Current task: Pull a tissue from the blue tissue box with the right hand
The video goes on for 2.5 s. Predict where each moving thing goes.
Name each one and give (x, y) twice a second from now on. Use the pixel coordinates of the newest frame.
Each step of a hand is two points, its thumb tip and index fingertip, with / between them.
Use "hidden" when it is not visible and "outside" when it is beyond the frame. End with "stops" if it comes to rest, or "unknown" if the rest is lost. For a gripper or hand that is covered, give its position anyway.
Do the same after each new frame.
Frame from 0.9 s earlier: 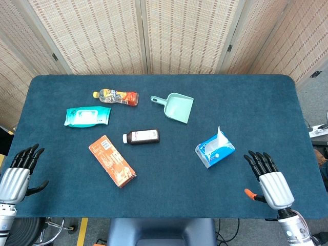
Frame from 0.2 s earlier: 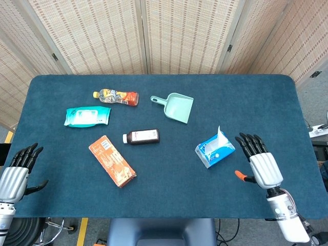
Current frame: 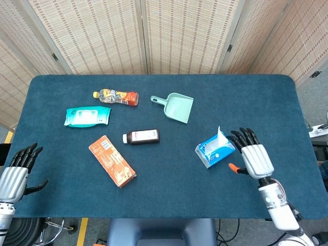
white tissue: (217, 142) (217, 142) (217, 143) (219, 145) (223, 145) (223, 163)
right robot hand: (229, 165)/(228, 137) (212, 152)/(210, 132) (214, 152)/(214, 138) (217, 148)/(217, 141) (223, 146)/(224, 140) (234, 173)/(233, 165)

